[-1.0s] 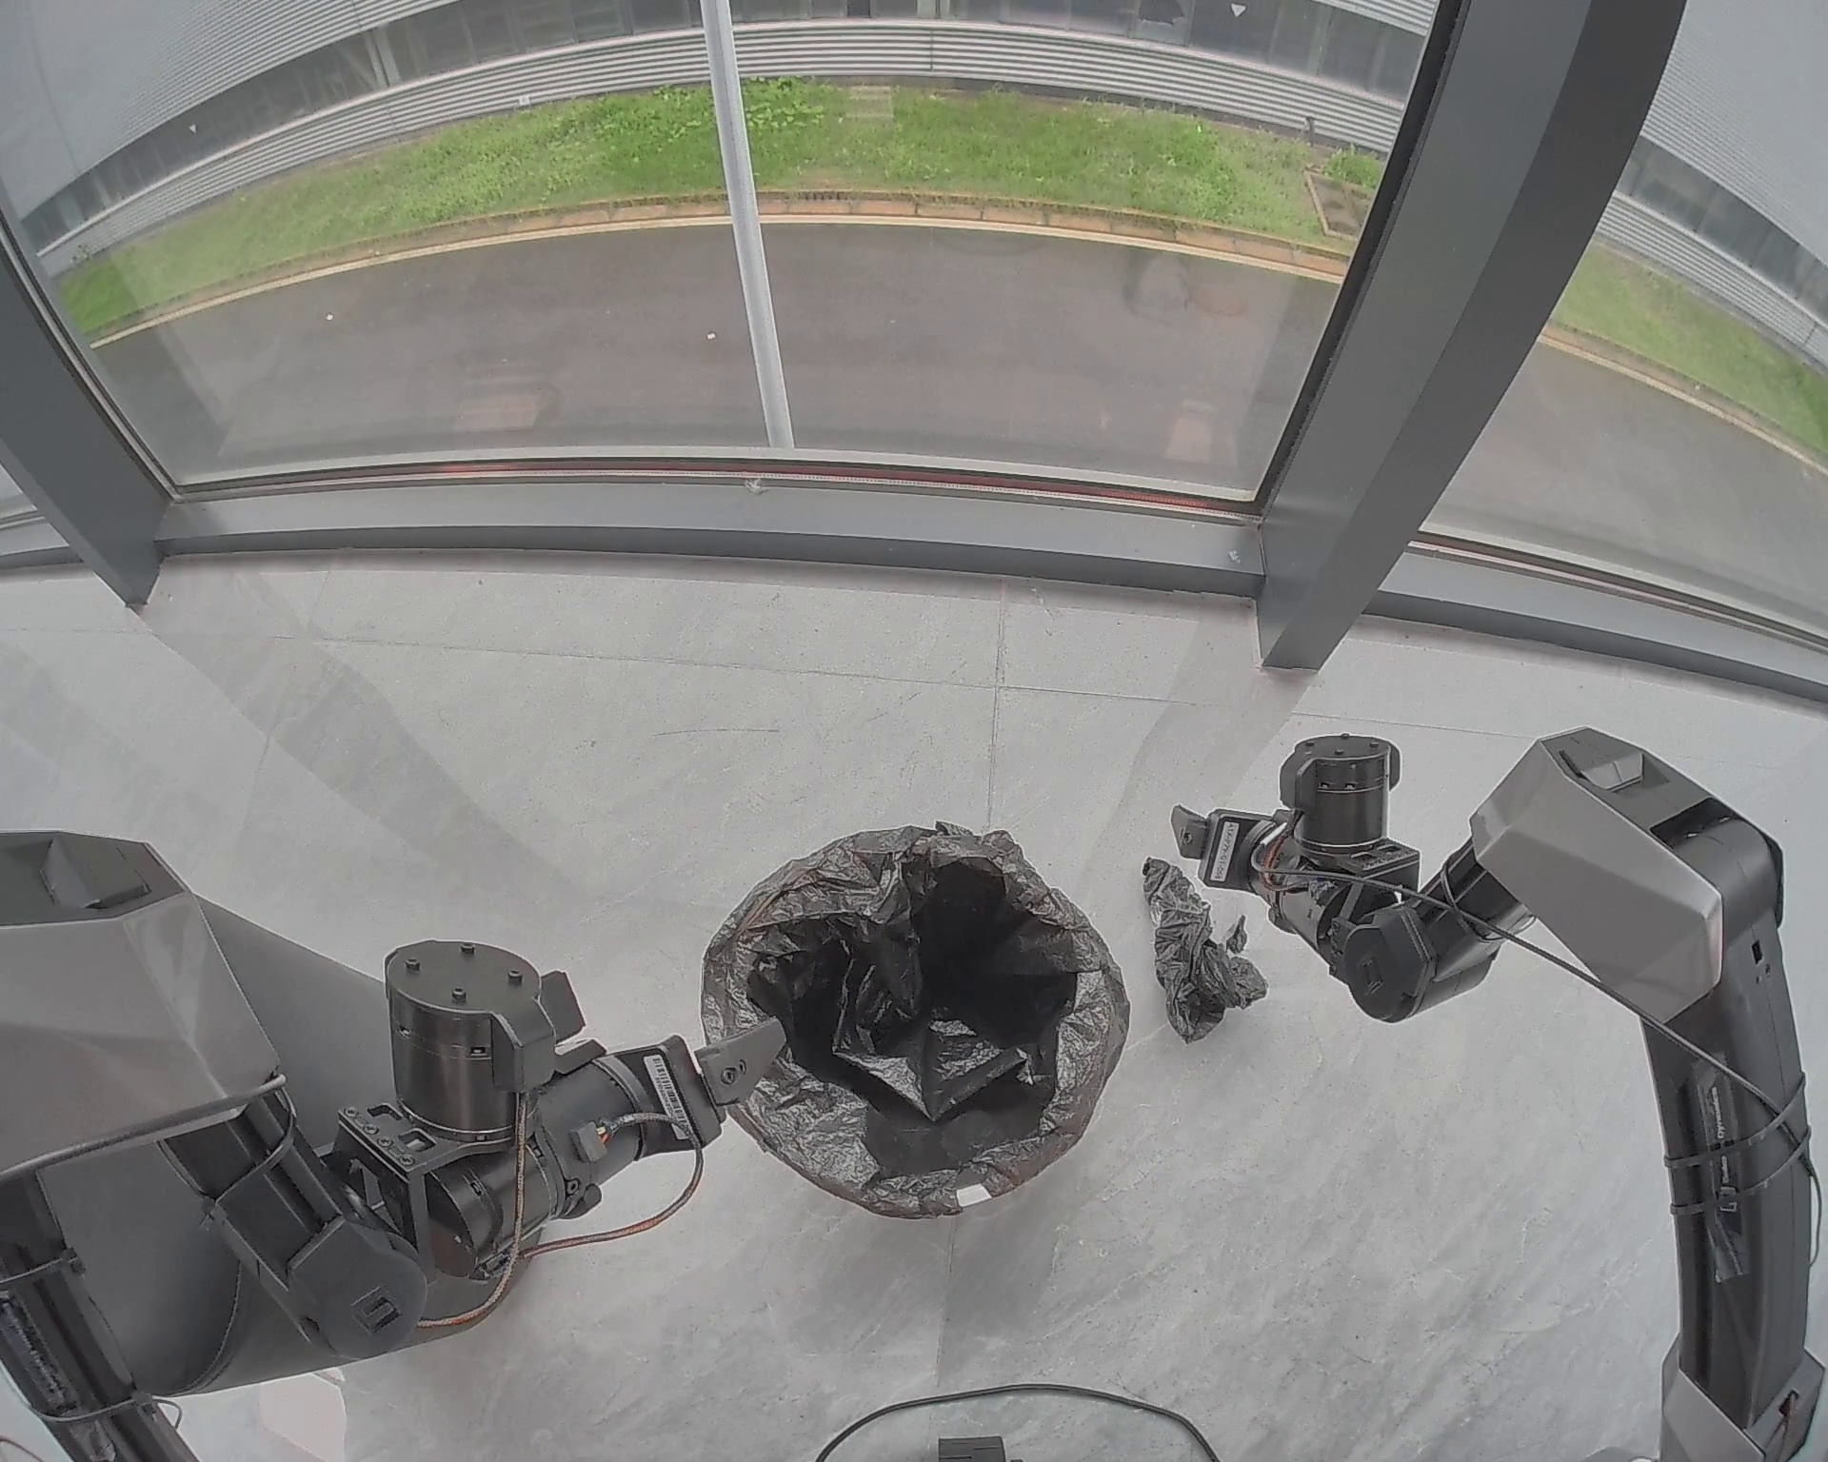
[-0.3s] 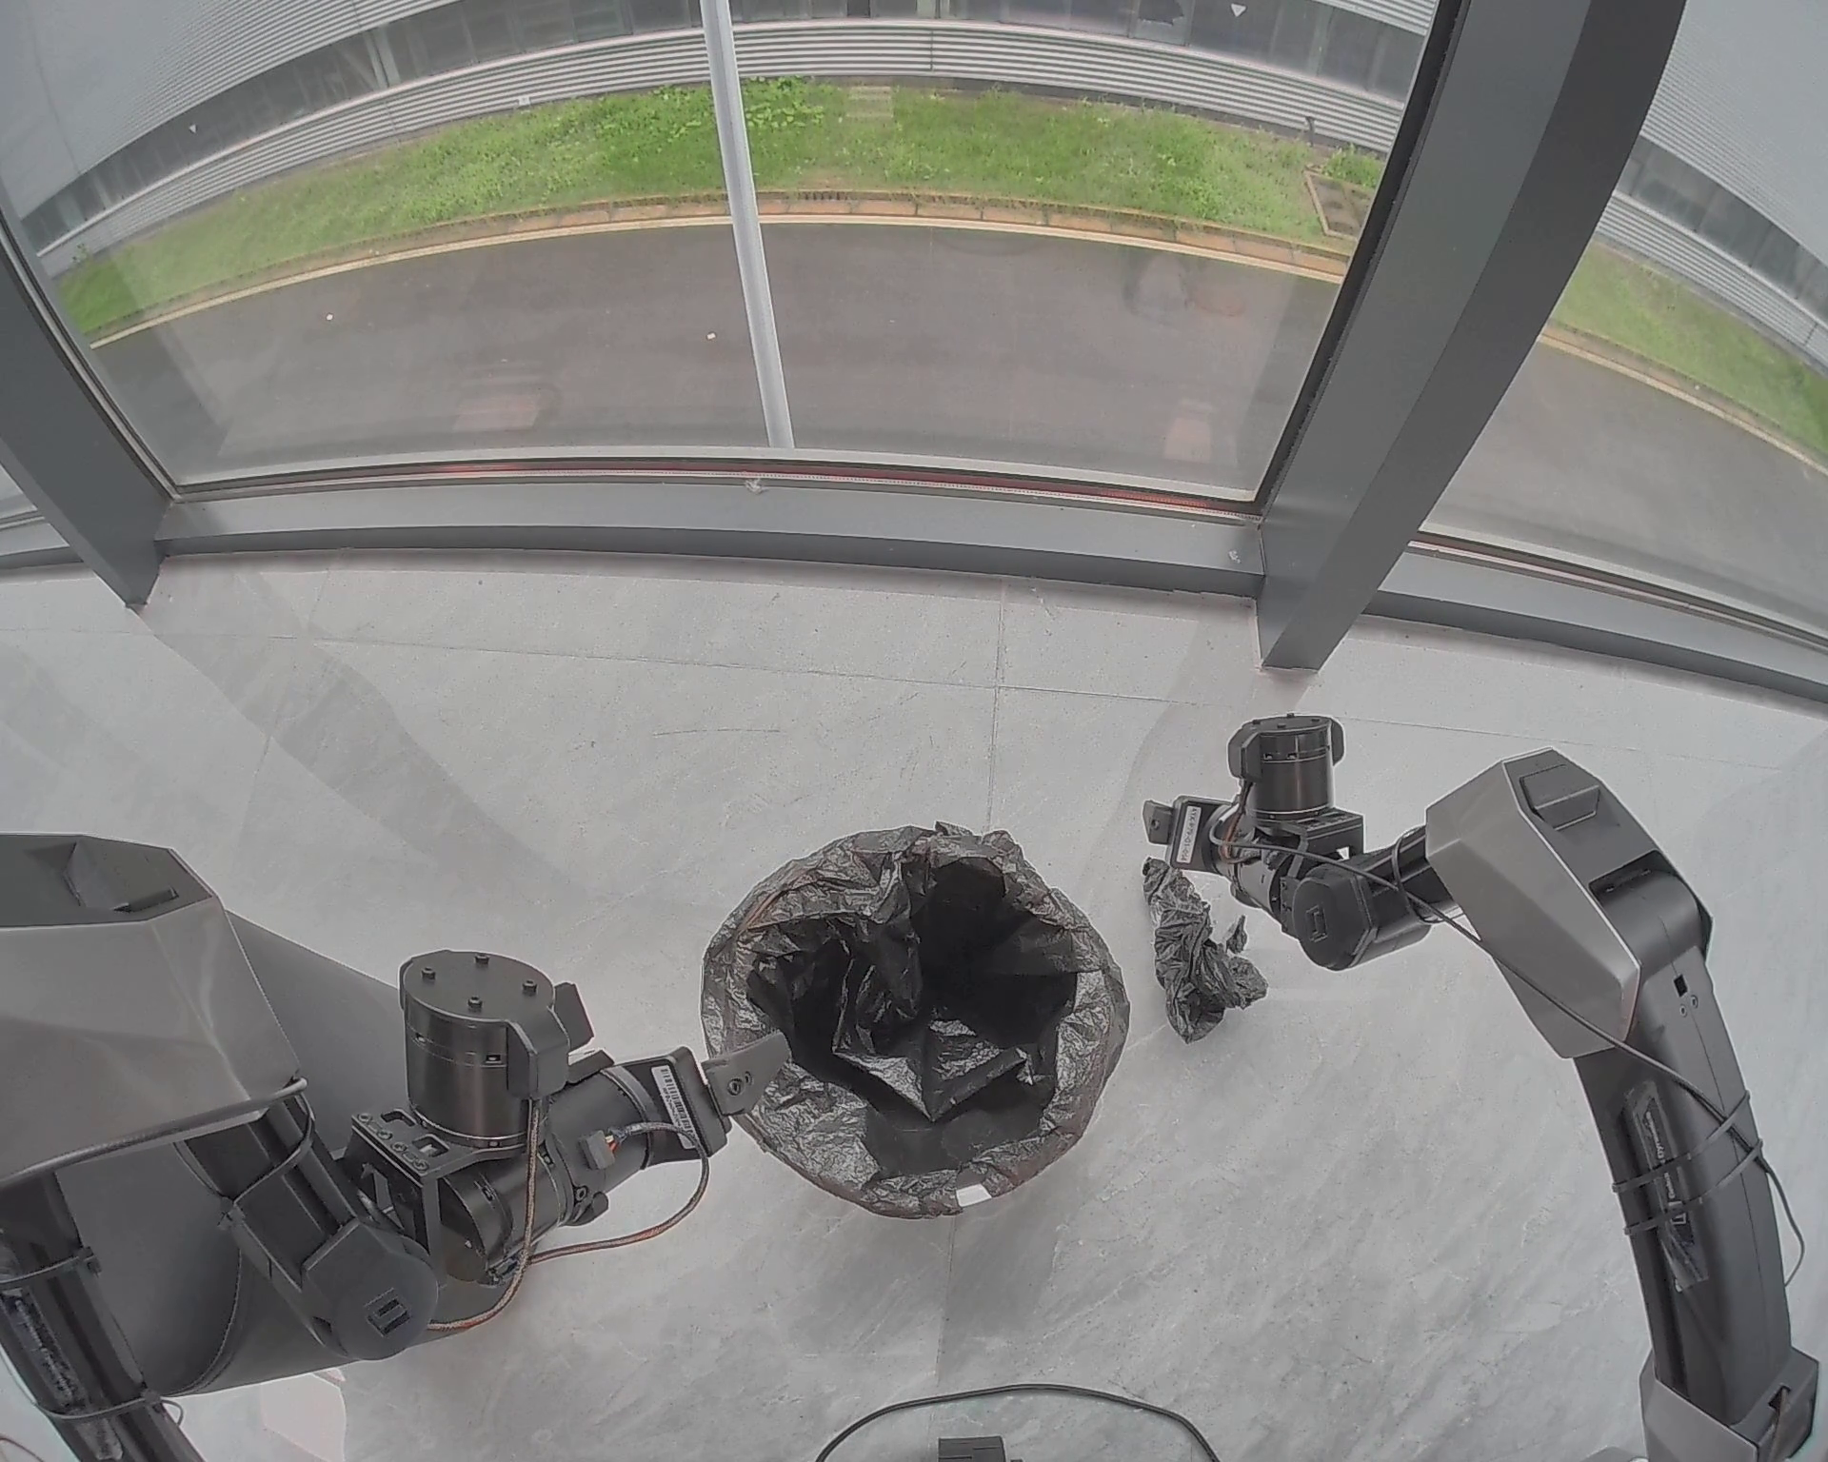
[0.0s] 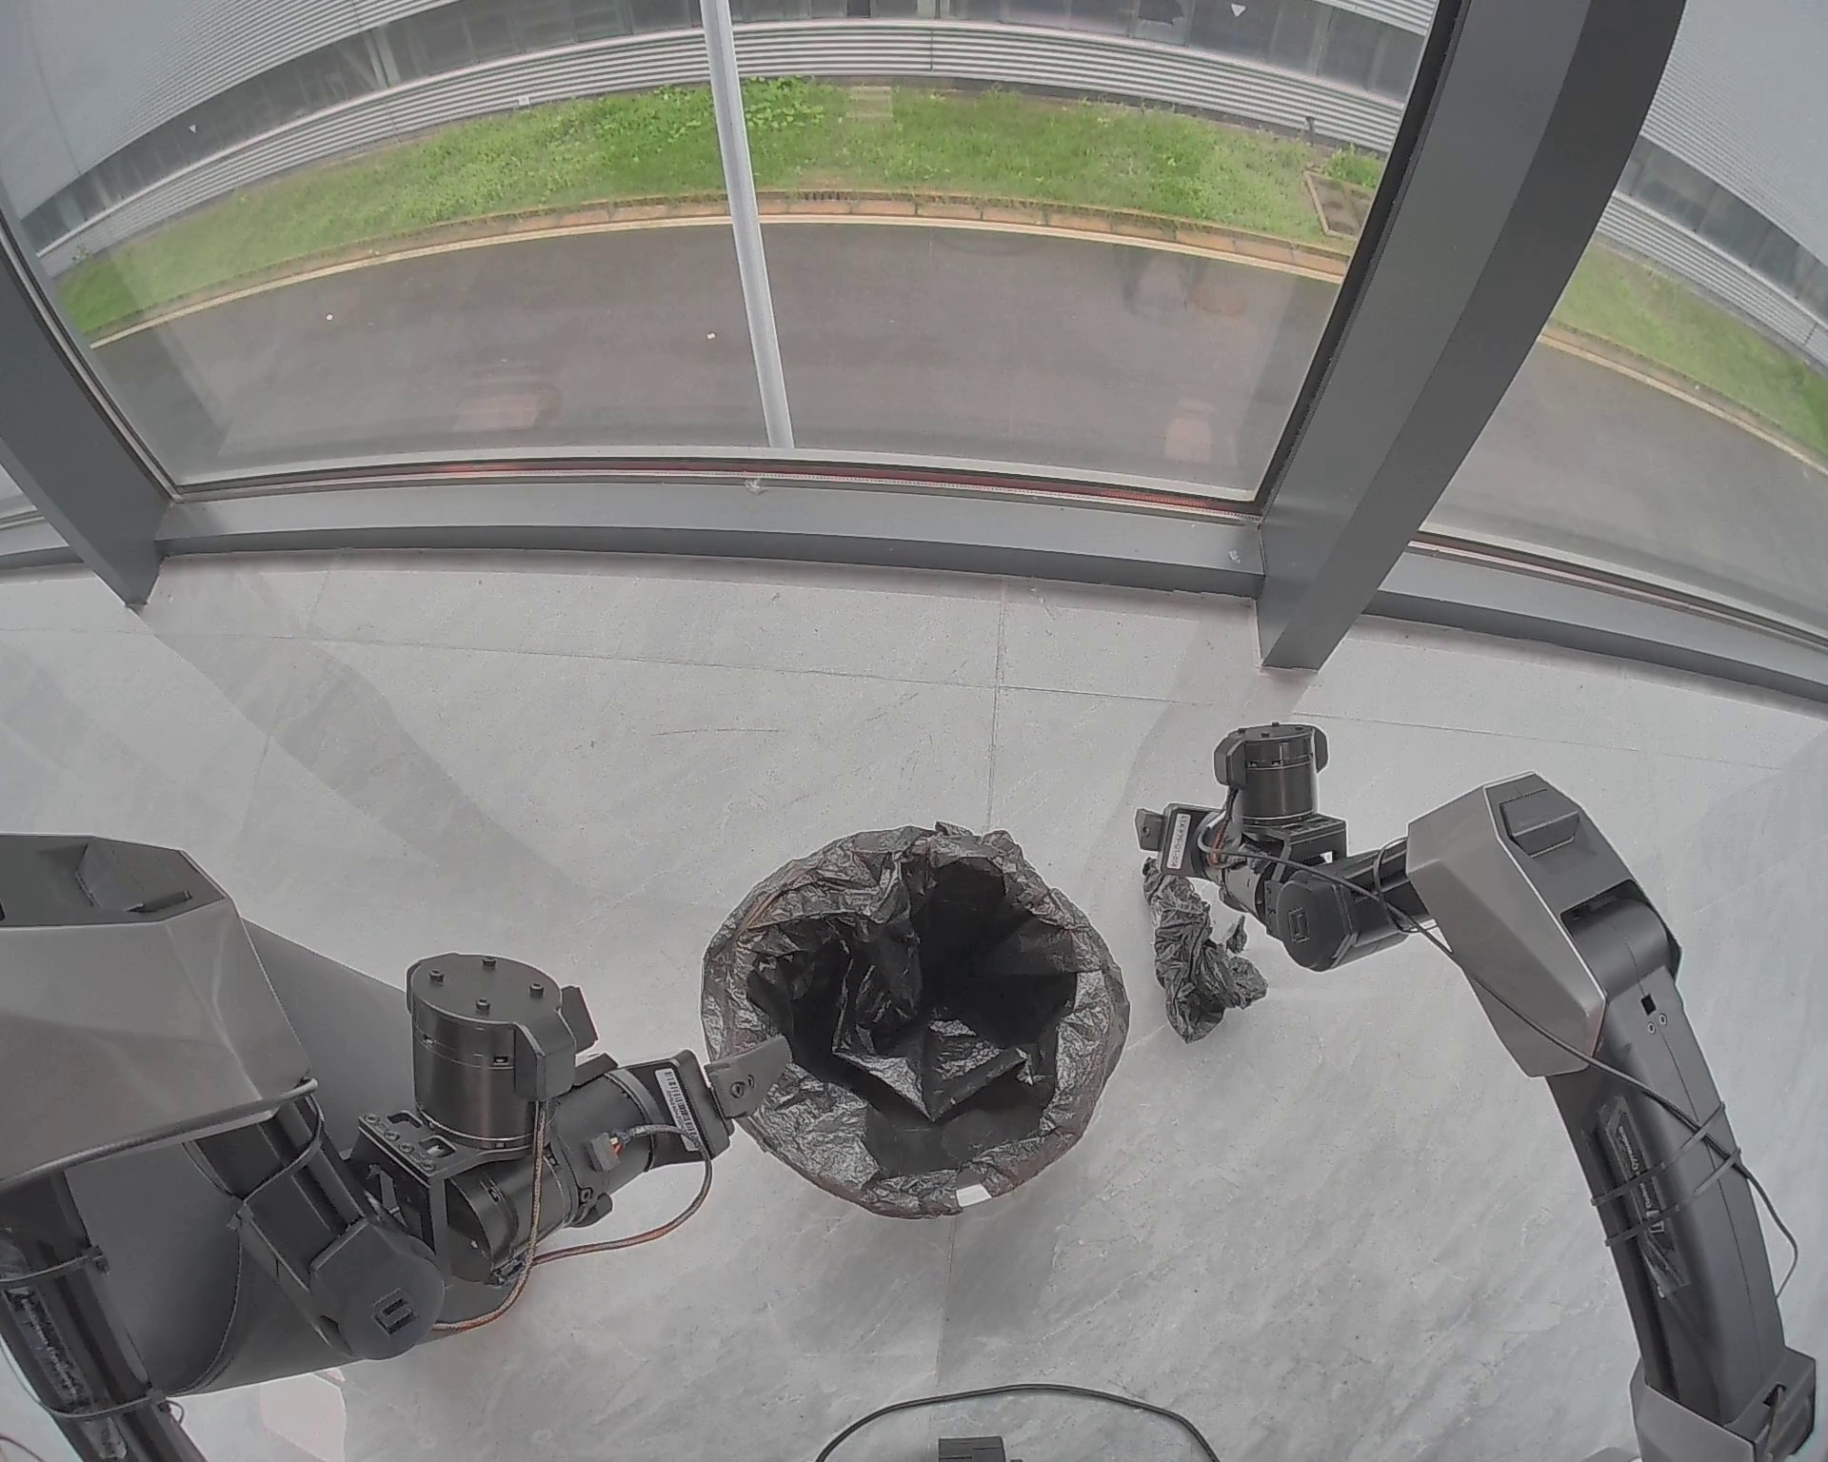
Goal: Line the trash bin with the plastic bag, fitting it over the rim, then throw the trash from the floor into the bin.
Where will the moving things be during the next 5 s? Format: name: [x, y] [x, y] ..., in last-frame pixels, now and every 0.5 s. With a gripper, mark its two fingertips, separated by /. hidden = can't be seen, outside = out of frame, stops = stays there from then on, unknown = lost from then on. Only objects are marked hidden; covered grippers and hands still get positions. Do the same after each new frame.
crumpled black plastic bag: [1197, 957] [1197, 957] [1199, 959] [1216, 934] [1242, 768] [1100, 866] [914, 1039] [905, 1081] [920, 1095] stops
white plastic wrapper: [1205, 871] [1205, 871] [1205, 876] [1219, 849] [1245, 664] [1090, 737] [889, 884] [879, 944] [894, 989] [889, 1011] [888, 1014]
robot's right gripper: [1145, 816]/[1248, 830] [1145, 829]/[1247, 843] [1179, 846]/[1216, 850] [1212, 830]/[1217, 831] [1258, 641]/[1265, 643] [996, 601]/[1006, 602] [856, 838]/[866, 837] [882, 918]/[891, 916] [801, 911]/[953, 891] [784, 960]/[928, 940] [790, 966]/[921, 947]

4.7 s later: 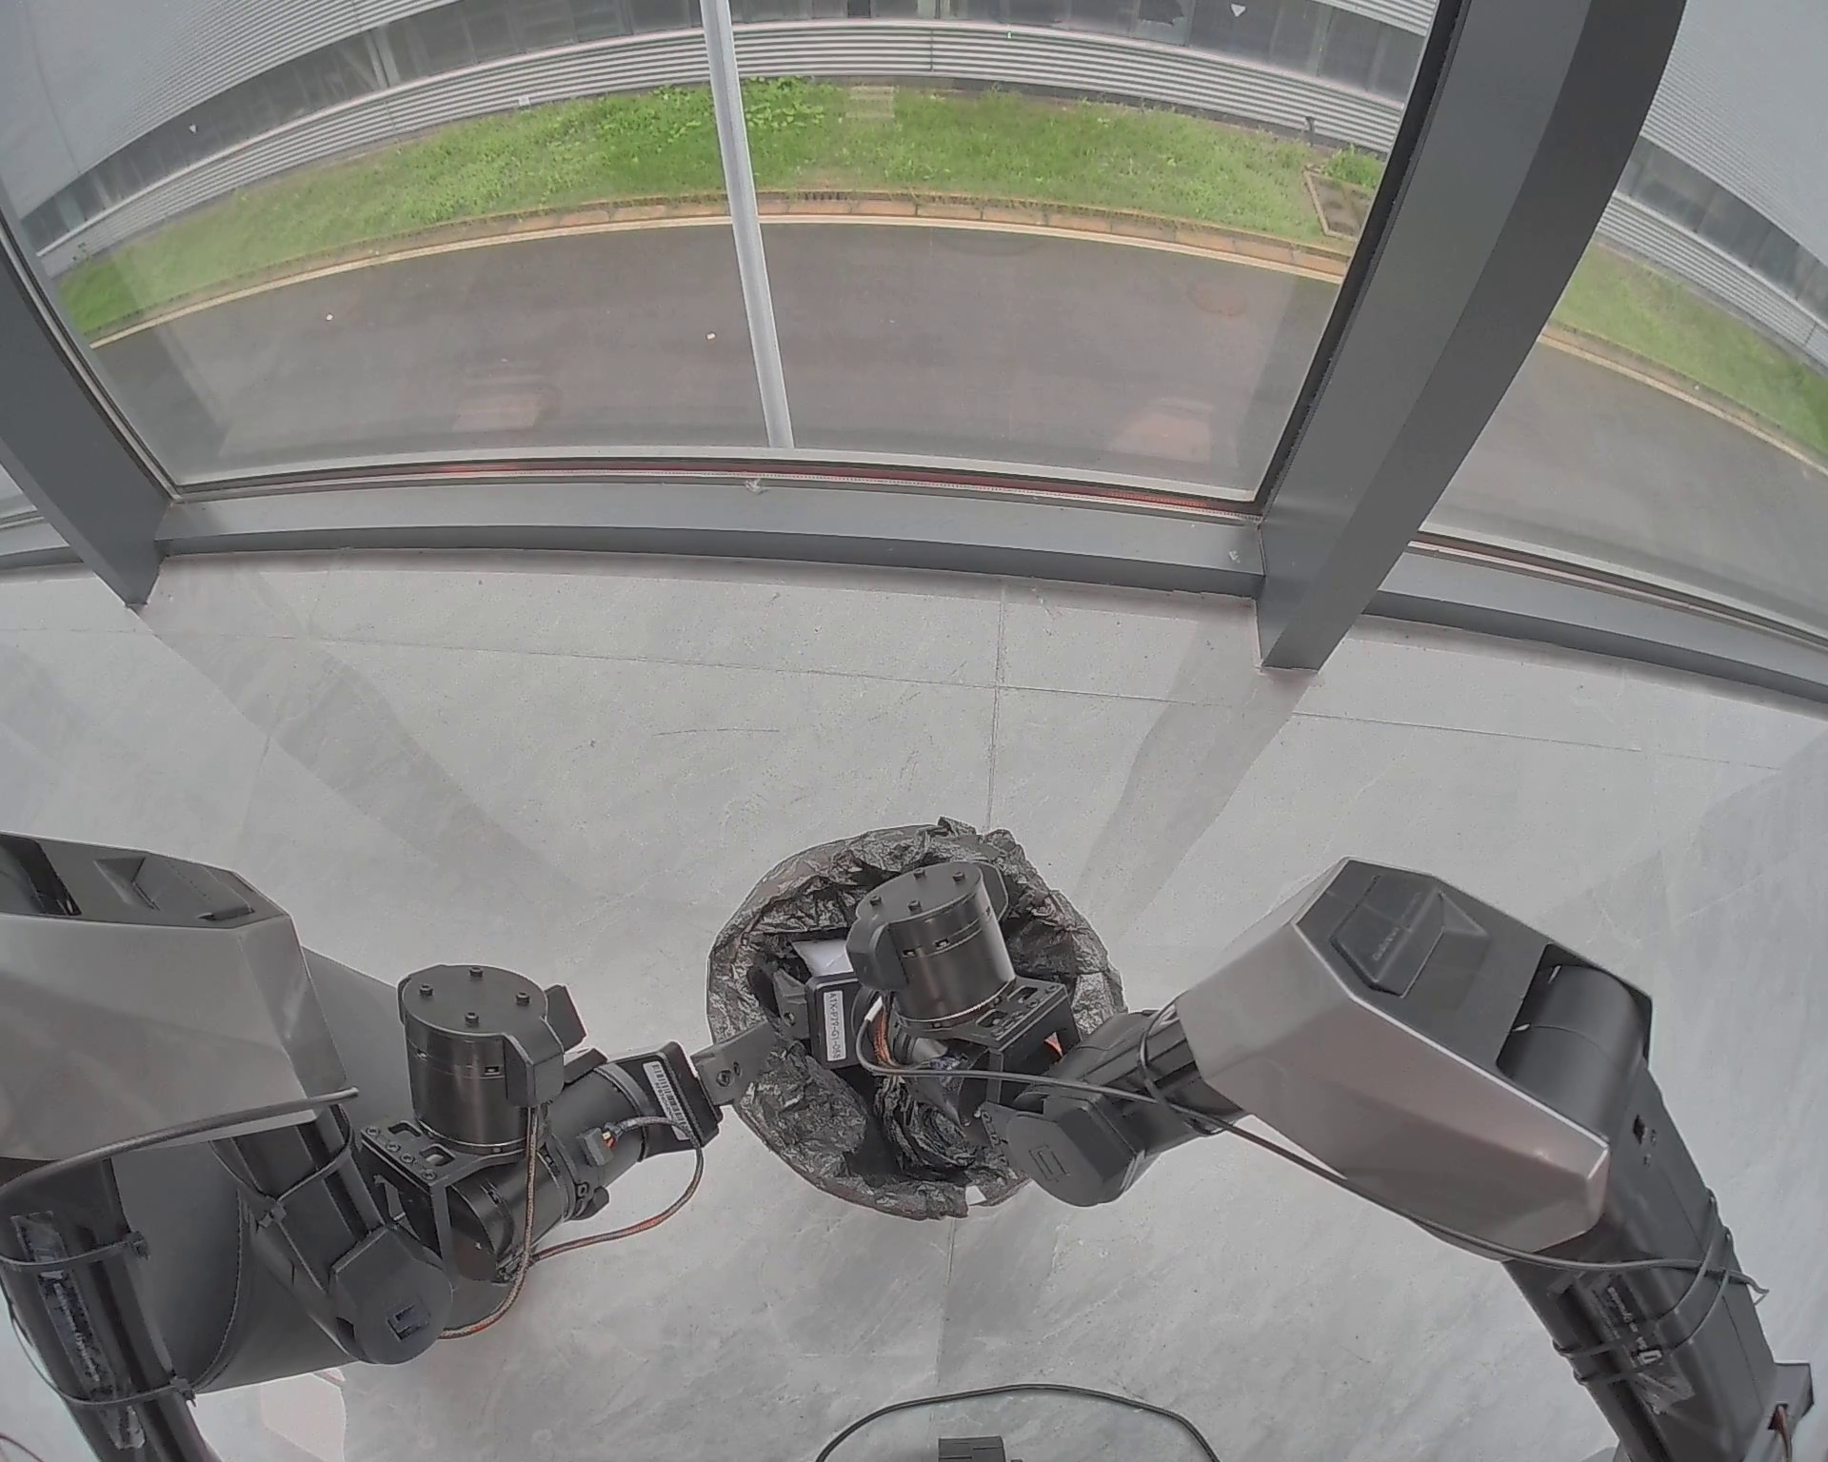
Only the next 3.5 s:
round trash bin: [917, 1019] [919, 1017] [914, 974] [917, 959] stops
black bin liner: [917, 1017] [919, 1014] [914, 971] [917, 954] stops
crumpled black plastic bag: [920, 1105] [920, 1103] [914, 1051] [917, 1037] stops
white plastic wrapper: [885, 1014] [890, 1014] [903, 957] [911, 939] stops
robot's left gripper: [642, 1064]/[768, 1037] [644, 1067]/[771, 1040] [633, 1034]/[762, 1008] [435, 807]/[606, 826] [171, 828]/[339, 869] [43, 980]/[190, 1047] outside/[109, 1182] [73, 1248]/[200, 1301]
robot's right gripper: [787, 977]/[924, 957] [805, 975]/[932, 956] [825, 845]/[967, 833] [967, 664]/[1146, 627] [1515, 733]/[1667, 694] outside [1789, 1151]/outside [1721, 1231]/[1818, 1157]

